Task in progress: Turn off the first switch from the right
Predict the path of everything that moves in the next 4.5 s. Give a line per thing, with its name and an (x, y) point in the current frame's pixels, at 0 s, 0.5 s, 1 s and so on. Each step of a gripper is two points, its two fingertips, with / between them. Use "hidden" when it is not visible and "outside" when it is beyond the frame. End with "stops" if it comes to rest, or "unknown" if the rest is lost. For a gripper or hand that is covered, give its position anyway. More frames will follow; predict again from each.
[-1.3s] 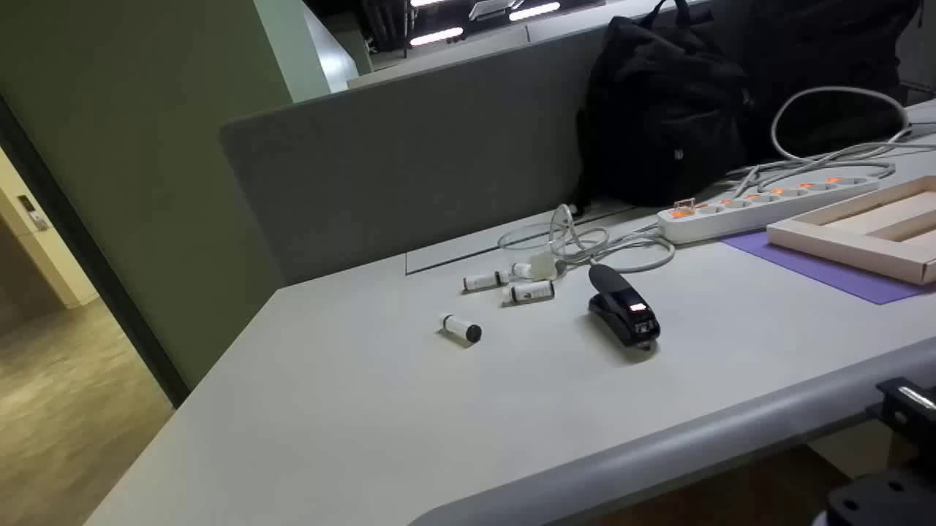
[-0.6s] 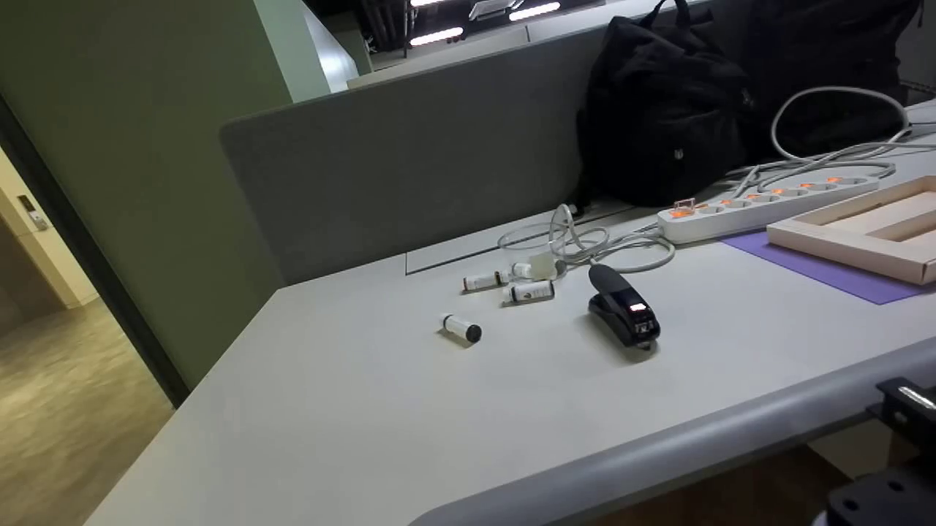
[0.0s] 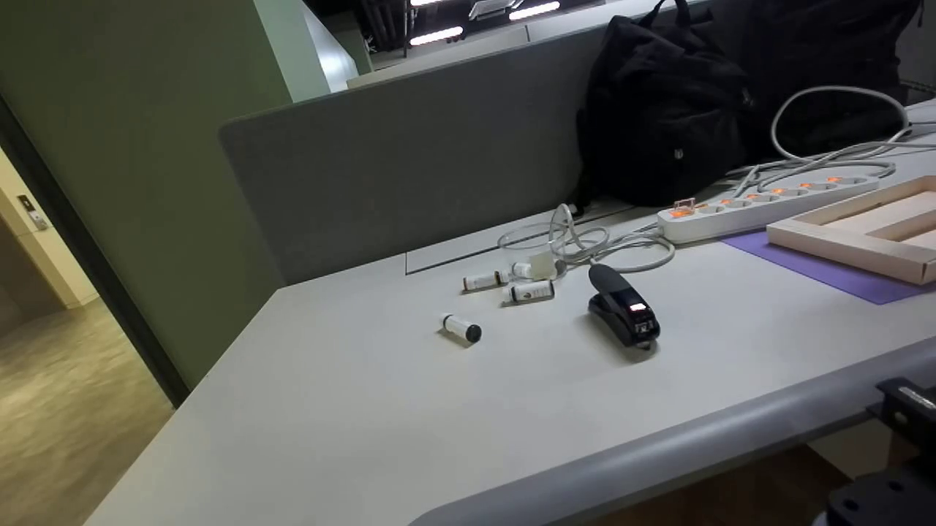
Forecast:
gripper: outside (815, 32)/(820, 34) (817, 46)/(823, 47) (821, 84)/(827, 86) (829, 124)/(835, 125) (829, 153)/(835, 154) (829, 170)/(835, 171) (831, 178)/(837, 180) (828, 180)/(834, 181) (796, 170)/(802, 172)

